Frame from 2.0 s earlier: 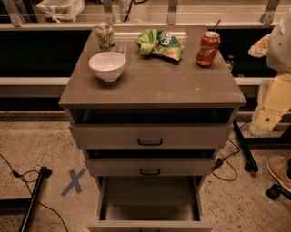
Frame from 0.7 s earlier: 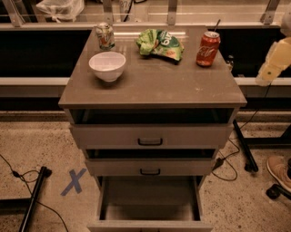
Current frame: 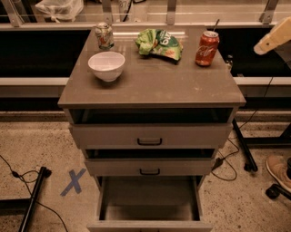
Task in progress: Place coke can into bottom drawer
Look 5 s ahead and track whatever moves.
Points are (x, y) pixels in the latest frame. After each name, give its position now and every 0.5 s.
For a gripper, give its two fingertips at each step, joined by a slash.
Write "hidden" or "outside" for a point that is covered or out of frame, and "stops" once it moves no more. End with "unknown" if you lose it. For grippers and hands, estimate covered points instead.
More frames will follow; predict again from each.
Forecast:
red coke can: (208, 49) (208, 49) (208, 49) (208, 49) (208, 49) (208, 49) (208, 49) (207, 49) (206, 48) (206, 45) (211, 39)
robot gripper with cream fingers: (257, 51)/(263, 47) (234, 40)/(241, 37) (227, 36)/(234, 34) (217, 36)/(222, 33) (210, 37)/(215, 33) (202, 43)/(207, 35) (191, 51)/(196, 38) (187, 50)/(195, 37) (190, 47)/(196, 38) (196, 42)/(200, 36) (202, 34)/(206, 29)

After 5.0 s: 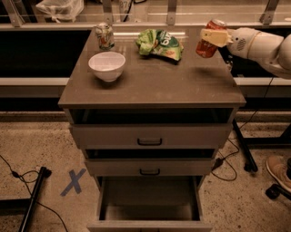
red coke can: (211, 39) (223, 43) (226, 52) (222, 59) (215, 70) (203, 88) (201, 99) (204, 126) (205, 133) (208, 142) (213, 154)
robot gripper with cream fingers: (202, 34)/(206, 29) (211, 42)/(215, 33) (214, 53)/(218, 41) (210, 61)/(214, 48) (203, 75)/(207, 60) (192, 93)/(197, 76) (190, 106)/(195, 88) (195, 132)/(199, 115) (198, 139)/(203, 122) (199, 148)/(205, 131) (203, 159)/(208, 144)

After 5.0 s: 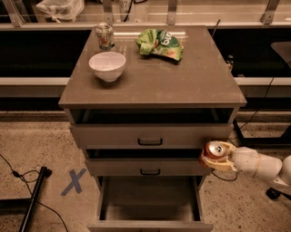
red coke can: (213, 154) (209, 164) (200, 171) (189, 181) (182, 188) (180, 199) (179, 203) (170, 202) (160, 202) (157, 201) (155, 200)
robot gripper with cream fingers: (203, 159)/(208, 144) (202, 171)/(205, 154) (192, 179)/(194, 161) (181, 190)/(184, 170) (175, 197)/(176, 178) (173, 205)/(176, 189) (171, 209)/(175, 193) (162, 208)/(166, 193) (152, 208)/(156, 193) (149, 207)/(153, 193) (147, 207)/(150, 193)

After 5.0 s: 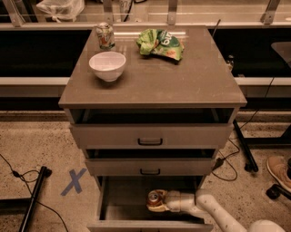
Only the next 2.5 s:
robot gripper with cream fingers: (147, 207)/(150, 193) (148, 205)/(150, 190) (148, 204)/(150, 189) (147, 206)/(150, 187) (147, 213)/(152, 182) (150, 216)/(156, 180)

